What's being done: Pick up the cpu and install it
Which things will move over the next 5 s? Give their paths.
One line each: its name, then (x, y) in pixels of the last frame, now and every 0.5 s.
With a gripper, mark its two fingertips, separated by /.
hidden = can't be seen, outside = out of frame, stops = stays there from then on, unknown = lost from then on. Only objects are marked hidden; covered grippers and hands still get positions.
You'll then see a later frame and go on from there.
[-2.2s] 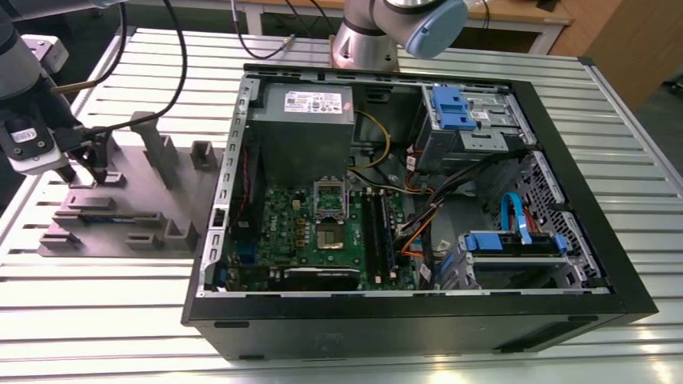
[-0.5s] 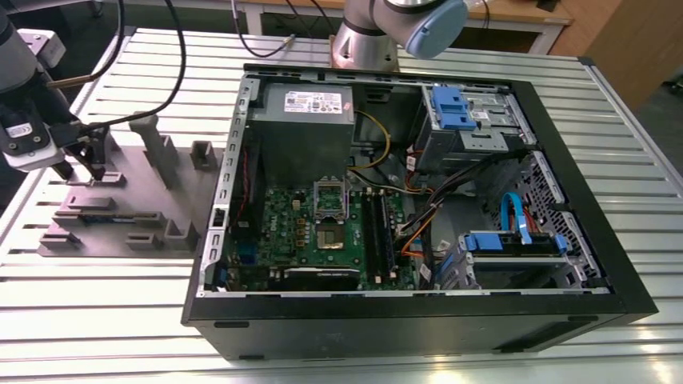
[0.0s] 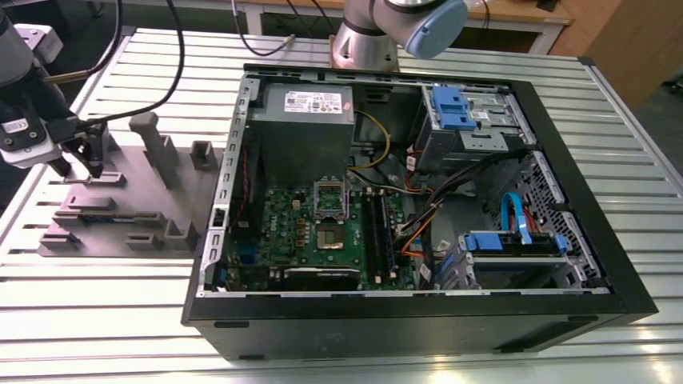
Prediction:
silver square CPU: (79, 174) (78, 172) (77, 172) (76, 171) (75, 170) (73, 168) (73, 168) (71, 166) stops
gripper: (101, 180)/(73, 180) (99, 178)/(72, 178) (99, 178)/(71, 178) (99, 178)/(71, 178) (98, 177)/(70, 177) (97, 175)/(69, 175) (96, 174)/(68, 174) (95, 173)/(67, 173) stops

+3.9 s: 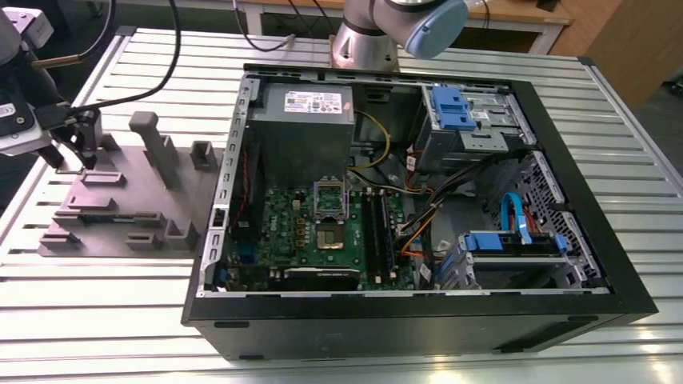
silver square CPU: (70, 165) (69, 164) (68, 163) (67, 161) (66, 160) (64, 158) (62, 156) (60, 153) (58, 150) (56, 148) (55, 146)
gripper: (94, 172)/(65, 172) (93, 171)/(64, 171) (92, 170)/(63, 169) (92, 169)/(62, 168) (91, 167)/(61, 167) (88, 165)/(59, 165) (87, 163)/(57, 162) (85, 160)/(55, 160) (83, 158)/(53, 158) (81, 156)/(51, 156) (79, 154)/(48, 153)

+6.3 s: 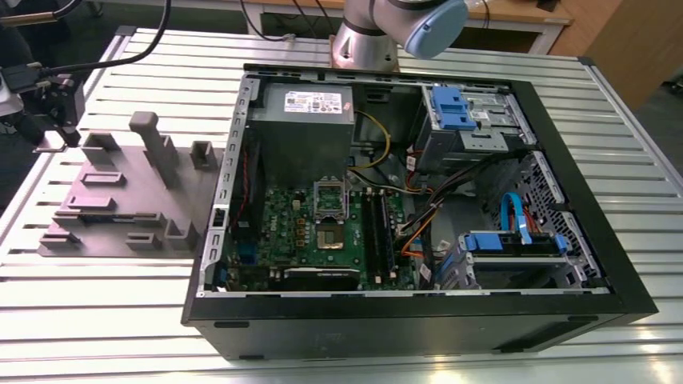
silver square CPU: (50, 142) (50, 142) (50, 141) (49, 141) (49, 141) (49, 140) (48, 139) (47, 138) (46, 137) (43, 134) (40, 131)
gripper: (77, 151)/(45, 150) (77, 151)/(45, 150) (76, 150)/(44, 149) (76, 149)/(44, 149) (75, 149)/(44, 149) (75, 149)/(44, 148) (75, 148)/(43, 148) (74, 147)/(42, 147) (73, 146)/(41, 145) (71, 143)/(39, 143) (68, 140)/(36, 140)

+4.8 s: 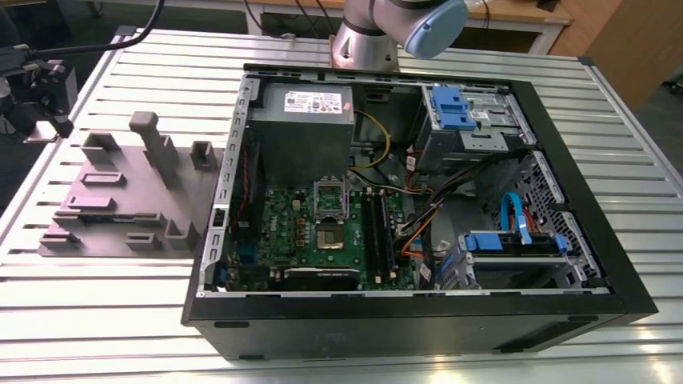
silver square CPU: (42, 132) (39, 128) (34, 123) (28, 115) (20, 105) (13, 96) (7, 88) (3, 82) (1, 79) (2, 78) (12, 78)
gripper: (69, 141)/(37, 141) (66, 137)/(33, 137) (63, 133)/(29, 133) (56, 125)/(22, 124) (48, 115)/(12, 114) (41, 107)/(4, 106) (35, 100)/outside (28, 91)/outside (27, 90)/outside (29, 90)/outside (40, 90)/(1, 88)

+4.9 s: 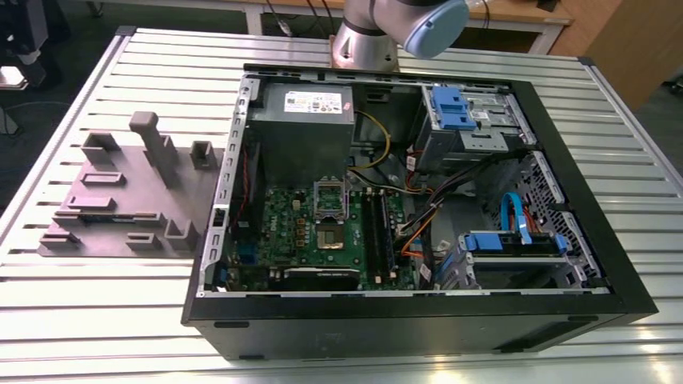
silver square CPU: (10, 78) (18, 78) (24, 79) (28, 79) (31, 79) (34, 79) (40, 79) (43, 80) (47, 80) (50, 80) (53, 80)
gripper: (38, 90)/outside (47, 90)/(9, 89) (53, 90)/(15, 89) (56, 90)/(18, 89) (59, 90)/(21, 89) (63, 90)/(25, 89) (67, 90)/(30, 89) (71, 90)/(33, 89) (74, 90)/(36, 89) stops

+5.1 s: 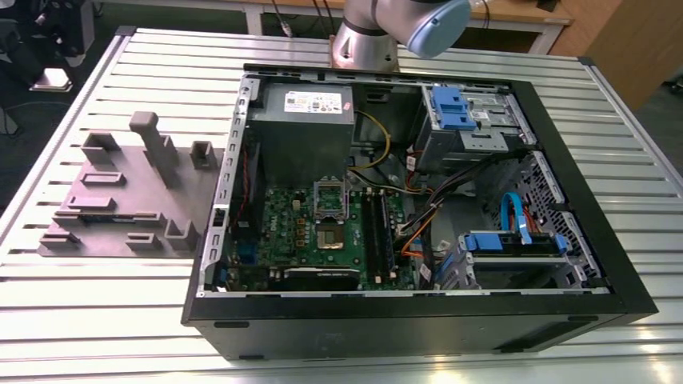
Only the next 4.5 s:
silver square CPU: (53, 80) (60, 80) (68, 80) (74, 81) (79, 81) (82, 81) (84, 81) (87, 81) stops
gripper: (80, 91)/(43, 89) (86, 91)/(49, 89) (94, 91)/(57, 89) (101, 91)/(64, 89) (106, 91)/(69, 90) (106, 91)/(69, 90) (108, 91)/(72, 90) (111, 91)/(75, 90) (114, 91)/(78, 90) (118, 91)/(81, 90)

